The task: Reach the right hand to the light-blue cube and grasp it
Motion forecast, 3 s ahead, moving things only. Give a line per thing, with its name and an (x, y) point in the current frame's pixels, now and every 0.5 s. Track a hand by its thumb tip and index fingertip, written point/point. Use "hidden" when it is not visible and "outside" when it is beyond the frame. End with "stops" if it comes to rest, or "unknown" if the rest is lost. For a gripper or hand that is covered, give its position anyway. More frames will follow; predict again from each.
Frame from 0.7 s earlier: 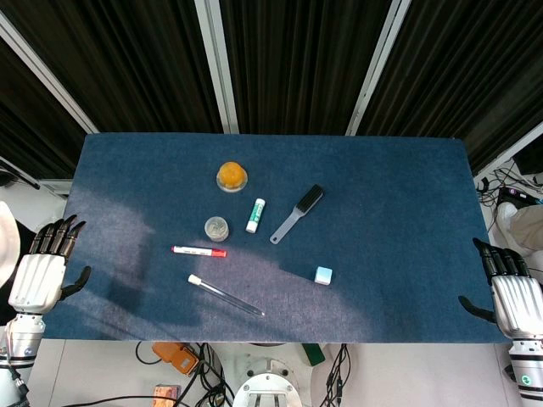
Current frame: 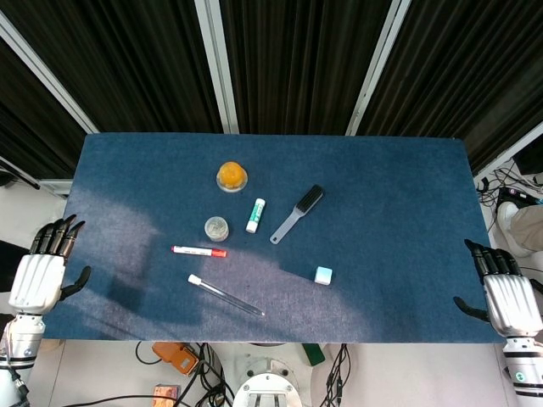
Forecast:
right robot hand: (456, 298)/(466, 241) (395, 306)/(388, 257) (359, 309)/(350, 270) (351, 297)/(345, 266) (338, 292)/(334, 263) (330, 290)/(328, 266) (323, 288)/(325, 269)

